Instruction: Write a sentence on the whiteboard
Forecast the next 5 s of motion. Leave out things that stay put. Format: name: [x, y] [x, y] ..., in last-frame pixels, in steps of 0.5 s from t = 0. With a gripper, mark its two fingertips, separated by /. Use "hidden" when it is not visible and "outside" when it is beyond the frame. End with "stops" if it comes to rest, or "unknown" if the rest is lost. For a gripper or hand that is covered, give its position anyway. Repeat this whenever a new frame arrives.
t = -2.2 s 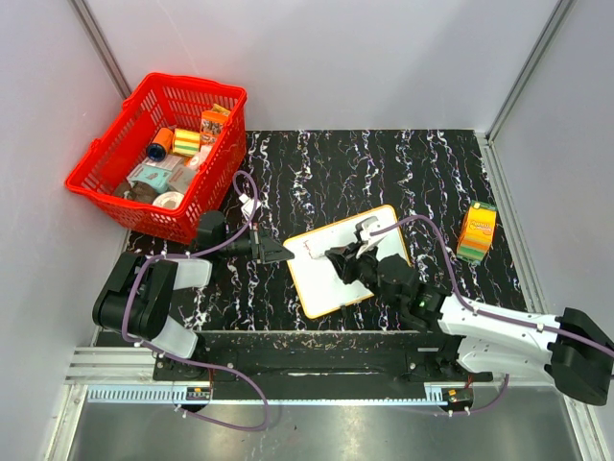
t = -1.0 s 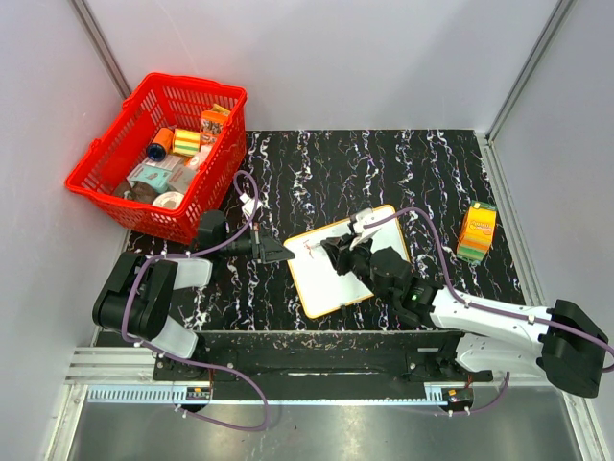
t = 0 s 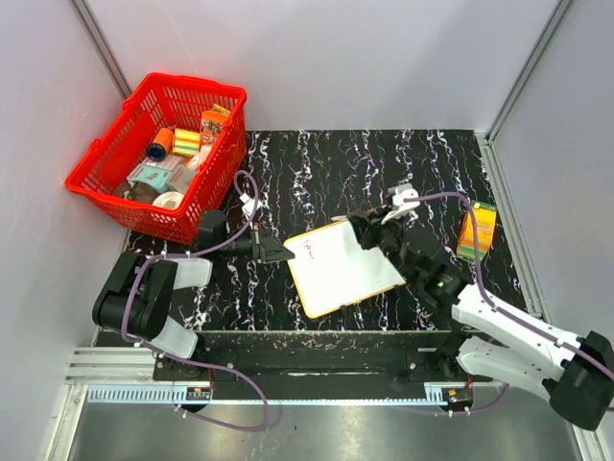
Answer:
red whiteboard marker: [353, 216] [342, 238] [342, 240] [337, 240] [335, 242] [337, 246] stops
robot's right gripper: [349, 213]/[352, 212] [339, 234]/[342, 233] [338, 237]/[341, 236] [333, 237]/[336, 235] [331, 239]/[334, 238] [334, 242]/[337, 241] stops

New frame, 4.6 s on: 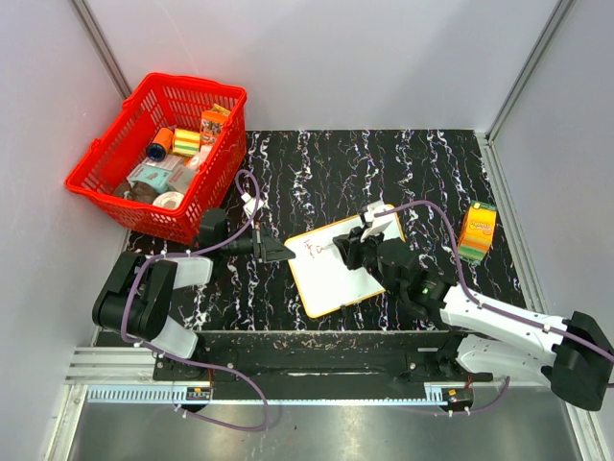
red whiteboard marker: [339, 241] [342, 242] [346, 237] [345, 235] [343, 236] [346, 241] [344, 239] [342, 235] [348, 229] [348, 237] [350, 237]
robot's right gripper: [336, 238]/[339, 236] [338, 239]/[341, 238] [343, 234]/[347, 232] [341, 232]/[345, 231] [340, 233]/[343, 231] [342, 237]/[346, 236] [343, 239]/[346, 237] [339, 230]/[343, 228] [344, 227]/[347, 225] [345, 233]/[348, 232] [346, 234]/[350, 233]

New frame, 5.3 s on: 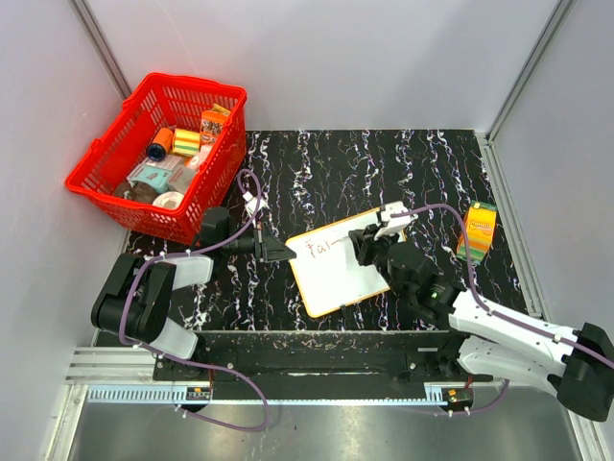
red whiteboard marker: [353, 234] [355, 233] [353, 232] [352, 234] [353, 240] [356, 239] [360, 232] [363, 224] [360, 224] [359, 230] [361, 237]
robot's right gripper: [352, 231]/[355, 230] [353, 230]/[357, 230] [350, 229]/[353, 228] [349, 230]/[352, 229] [351, 237]/[354, 236] [352, 238]/[356, 237] [361, 228]/[365, 227] [359, 221]/[363, 220] [356, 220]/[359, 219] [356, 227]/[360, 226] [359, 235]/[362, 234]

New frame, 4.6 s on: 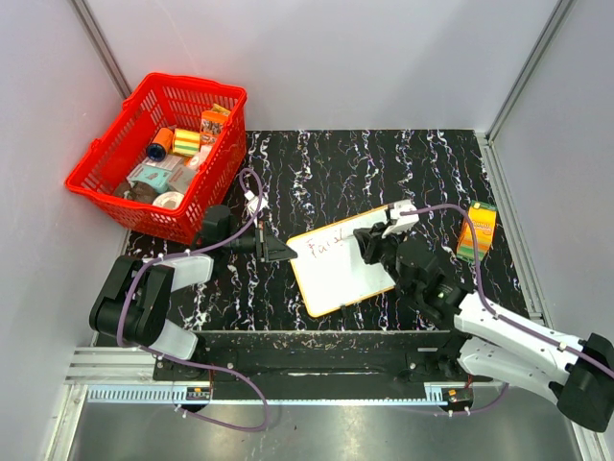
red whiteboard marker: [360, 232] [362, 238] [360, 234] [362, 230] [364, 233] [369, 235] [378, 232] [373, 236] [370, 237] [370, 237] [373, 233]
robot's right gripper: [357, 230]/[360, 229] [359, 235]/[362, 234] [357, 231]/[360, 231] [359, 227]/[362, 226] [362, 229]/[365, 228] [365, 234]/[368, 233] [376, 228]/[379, 228] [369, 231]/[372, 230] stops

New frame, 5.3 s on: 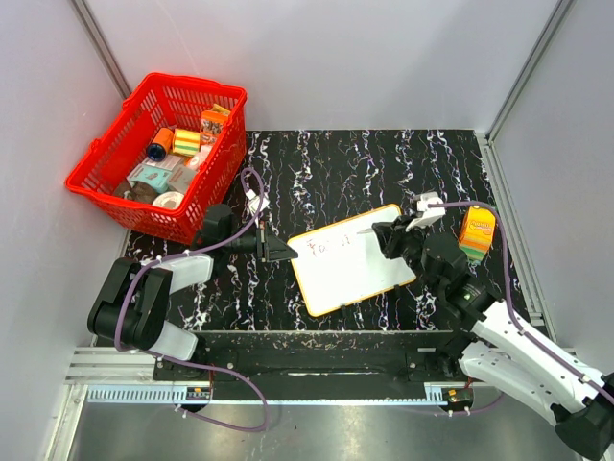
red whiteboard marker: [378, 228] [367, 237] [388, 224] [377, 220] [376, 223] [375, 228] [375, 234] [371, 231] [376, 227] [383, 225] [382, 227]
robot's right gripper: [375, 224]/[379, 223] [364, 233]/[367, 232] [385, 220]/[389, 219] [375, 217]/[378, 216] [373, 216]/[376, 216] [373, 225]/[376, 224] [373, 233]/[376, 232] [368, 226]/[371, 225] [374, 223]/[378, 223] stops

